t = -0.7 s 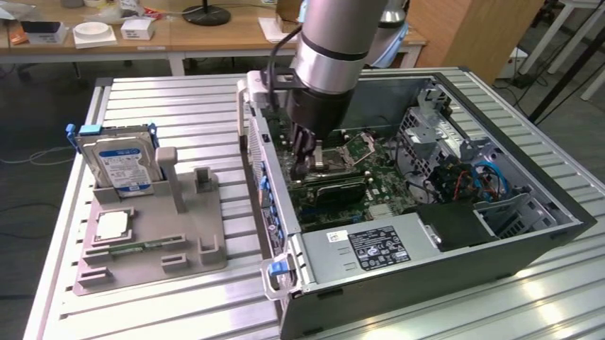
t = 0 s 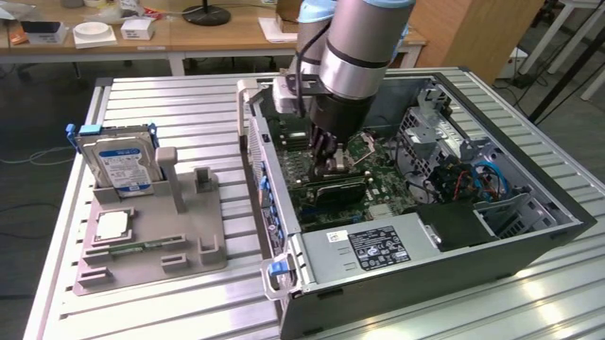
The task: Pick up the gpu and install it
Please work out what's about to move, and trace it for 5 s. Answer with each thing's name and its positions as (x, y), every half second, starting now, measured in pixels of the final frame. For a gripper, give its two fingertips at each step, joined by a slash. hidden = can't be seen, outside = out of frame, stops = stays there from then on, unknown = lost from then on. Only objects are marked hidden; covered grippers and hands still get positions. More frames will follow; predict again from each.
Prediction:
gripper: (313, 178)/(313, 178) (324, 179)/(324, 179) (333, 180)/(333, 180) (339, 181)/(339, 181) (339, 182)/(340, 182) stops

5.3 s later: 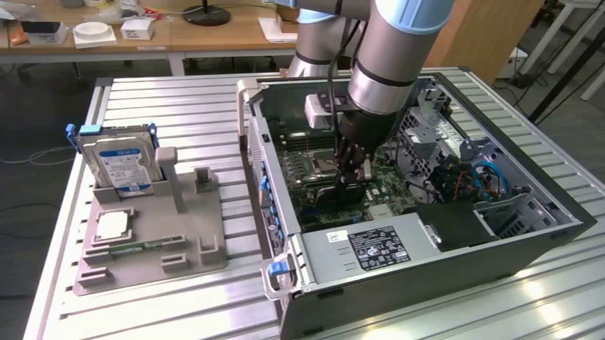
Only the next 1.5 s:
gripper: (339, 186)/(339, 186) (339, 182)/(339, 182) (341, 174)/(341, 174) (343, 168)/(343, 168)

